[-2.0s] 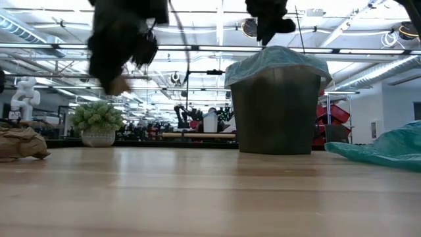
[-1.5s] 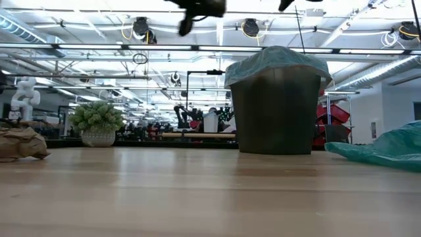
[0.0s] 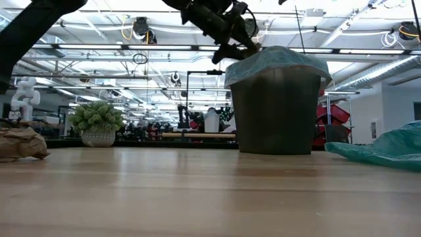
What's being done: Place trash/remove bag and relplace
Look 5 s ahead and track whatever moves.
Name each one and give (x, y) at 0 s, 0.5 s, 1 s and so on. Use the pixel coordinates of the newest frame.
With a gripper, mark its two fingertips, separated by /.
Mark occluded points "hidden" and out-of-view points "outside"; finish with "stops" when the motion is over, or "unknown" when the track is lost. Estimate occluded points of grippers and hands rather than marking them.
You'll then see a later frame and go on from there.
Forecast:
large crumpled brown paper: (21, 145) (21, 145) (21, 145) (21, 145) (21, 145) (21, 145) (21, 145) (21, 145) (22, 146) (26, 148) (66, 112)
dark gray trash bin: (276, 105) (276, 105) (276, 105) (260, 102) (234, 97) (222, 95) stops
light blue bin liner bag: (277, 80) (277, 80) (277, 80) (261, 76) (235, 69) (223, 66) stops
robot's left gripper: (249, 58)/(255, 47) (248, 48)/(254, 39) outside outside outside outside outside (63, 57)/(63, 57) (40, 119)/(42, 119) (21, 159)/(31, 162) (74, 115)/(74, 115)
robot's right gripper: (279, 6)/(279, 6) (278, 5)/(278, 5) outside (249, 52)/(249, 52) (221, 52)/(221, 52) (215, 23)/(215, 23) outside outside outside outside outside

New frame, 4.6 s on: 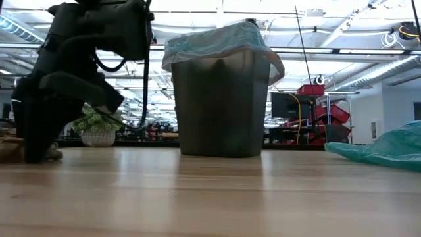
large crumpled brown paper: (26, 148) (86, 93) (188, 1) hidden hidden hidden hidden hidden hidden hidden hidden
robot's left gripper: (20, 169)/(27, 174) (95, 90)/(95, 89) outside (220, 28)/(226, 20) (167, 37)/(176, 29) (105, 56)/(113, 52) (27, 96)/(30, 100) (2, 123)/(5, 128) (16, 129)/(22, 135) (7, 119)/(12, 125) outside

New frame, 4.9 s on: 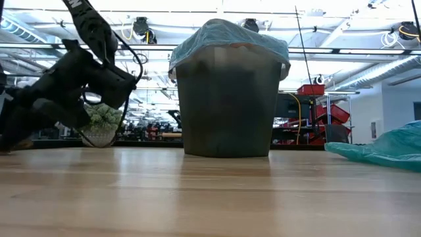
crumpled brown paper wad: (9, 142) (28, 138) (57, 108) hidden (222, 7) hidden hidden hidden hidden hidden hidden
robot's left gripper: outside (22, 153)/(22, 154) (81, 69)/(82, 69) outside (220, 5)/outside (213, 8)/outside outside outside outside outside outside

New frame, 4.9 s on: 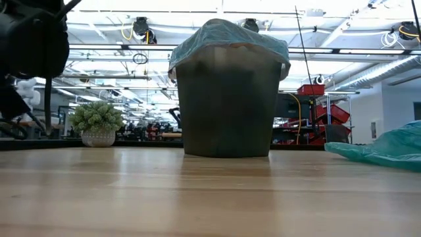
crumpled brown paper scrap: hidden hidden (43, 111) (138, 51) (219, 14) hidden hidden hidden hidden hidden hidden
dark gray trash bin: (228, 94) (228, 94) (228, 94) (228, 94) (228, 94) (228, 94) (236, 93) (240, 92) stops
light blue bin liner bag: (229, 64) (229, 64) (229, 64) (229, 64) (229, 64) (229, 64) (237, 63) (241, 62) stops
robot's left gripper: outside outside (25, 107)/(25, 107) (173, 8)/(173, 8) (221, 15)/(221, 15) (218, 55)/(218, 55) (226, 81)/(226, 81) (231, 62)/(234, 58) (224, 56)/(230, 45) outside outside
robot's right gripper: outside outside outside outside outside outside outside outside outside outside (226, 41)/(226, 41)

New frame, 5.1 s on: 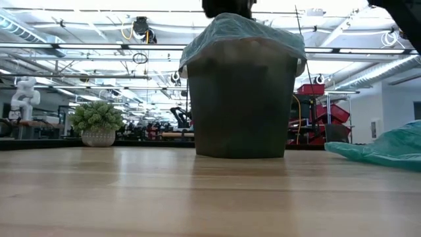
robot's left gripper: outside outside outside outside outside outside (163, 18)/(163, 18) (165, 55)/(165, 55) (164, 74)/(166, 68) (181, 77)/(183, 64) (186, 76)/(187, 63)
robot's right gripper: (223, 49)/(223, 49) (226, 73)/(226, 73) (235, 91)/(235, 91) (237, 110)/(237, 110) (225, 53)/(225, 53) (238, 9)/(238, 9) outside outside stops

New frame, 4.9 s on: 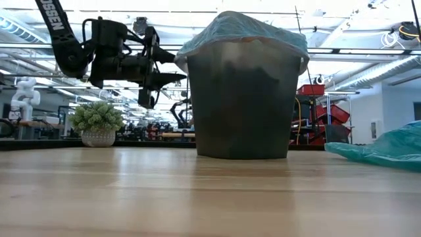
dark gray trash bin: (243, 92) (243, 92) (239, 92) (226, 92) (214, 92) (205, 92) (203, 92) (191, 91) (182, 91) stops
light blue bin liner bag: (243, 62) (244, 59) (243, 56) (230, 57) (217, 57) (207, 58) (203, 59) (192, 50) (182, 45) (183, 54) (184, 64)
robot's left gripper: (186, 75)/(187, 61) (188, 56)/(188, 56) (194, 7)/(194, 7) (181, 6)/(181, 6) (168, 22)/(168, 22) (155, 24)/(155, 24) (154, 25)/(154, 25) (154, 23)/(154, 23) outside (140, 21)/(140, 21) (139, 25)/(139, 25)
robot's right gripper: outside outside outside outside (279, 29)/(283, 37) (270, 54)/(274, 62) (250, 65)/(252, 74) (237, 54)/(237, 54) (231, 13)/(231, 13) (243, 15)/(243, 15) (237, 17)/(237, 18)

